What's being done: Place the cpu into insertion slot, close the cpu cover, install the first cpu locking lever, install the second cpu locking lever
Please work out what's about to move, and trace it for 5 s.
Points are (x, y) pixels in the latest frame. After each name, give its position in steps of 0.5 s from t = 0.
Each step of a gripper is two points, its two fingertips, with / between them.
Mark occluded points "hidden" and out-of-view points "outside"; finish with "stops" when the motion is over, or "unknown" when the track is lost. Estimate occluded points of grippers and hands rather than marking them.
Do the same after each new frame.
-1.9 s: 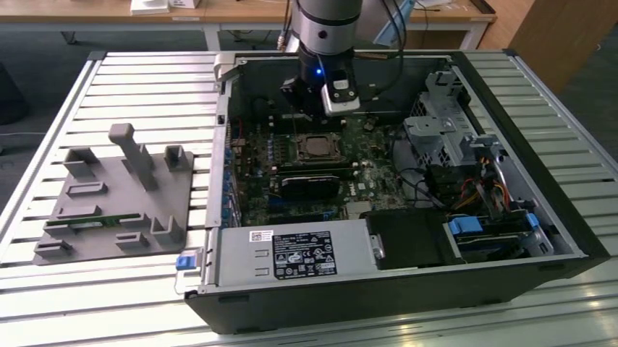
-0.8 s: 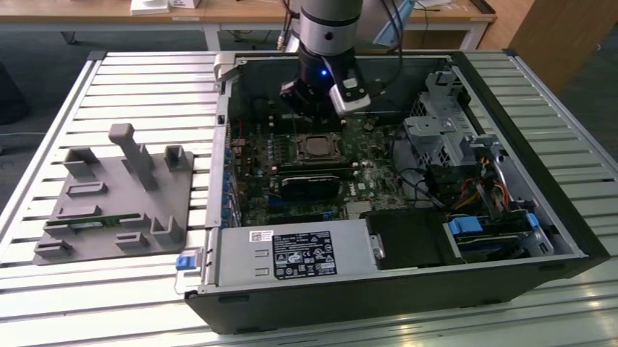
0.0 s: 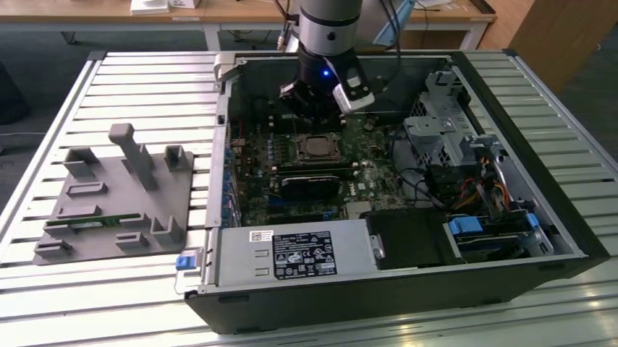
gripper: (315, 137)/(314, 137) (313, 137)/(312, 137) (306, 138)/(305, 138) (300, 137)/(299, 137) (296, 135)/(295, 135) (291, 133)/(290, 133) (289, 128)/(287, 128) (286, 124)/(285, 124) (286, 121)/(285, 121) (288, 120)/(287, 120) (293, 120)/(292, 120)

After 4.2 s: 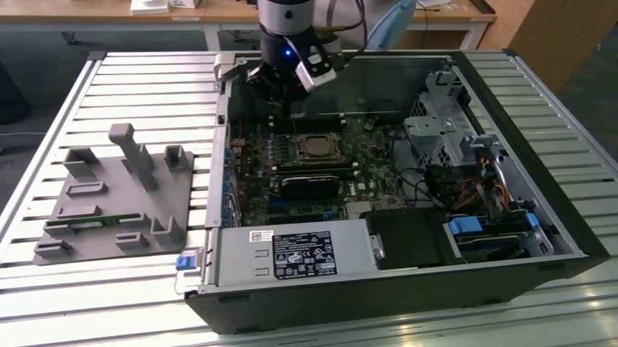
first metal cpu locking lever: (295, 122) (299, 124) (304, 125) (308, 126) stops
gripper: (286, 120)/(285, 120) (290, 120)/(289, 120) (295, 120)/(294, 120) (296, 120)/(295, 120) (299, 120)/(298, 120) (302, 120)/(301, 120) (304, 120)/(303, 120) (304, 118)/(303, 118) (304, 119)/(304, 119) (309, 121)/(308, 121) (312, 123)/(311, 123)

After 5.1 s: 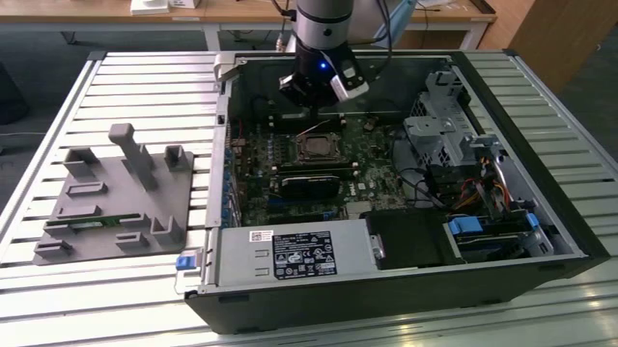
gripper: (312, 124)/(311, 124) (314, 125)/(313, 125) (317, 126)/(316, 126) (318, 126)/(317, 126) (320, 127)/(319, 127) (320, 129)/(320, 129) (321, 131)/(320, 131) (322, 134)/(321, 134) stops

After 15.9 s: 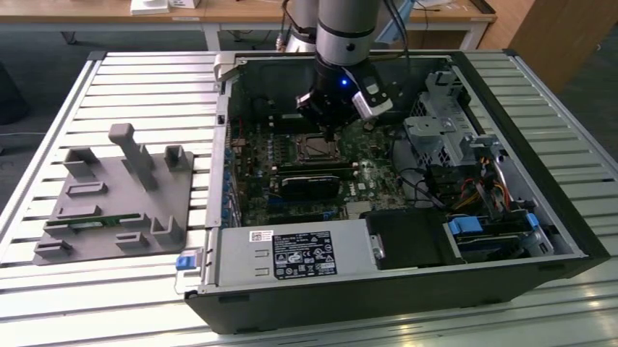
gripper: (328, 144)/(327, 145) (328, 148)/(327, 148) (328, 151)/(327, 151) (329, 155)/(328, 155) (324, 155)/(323, 155) (321, 158)/(320, 158) (312, 160)/(311, 160) (311, 160)/(310, 160) (309, 162)/(308, 162) (304, 164)/(303, 164) (304, 167)/(303, 167)

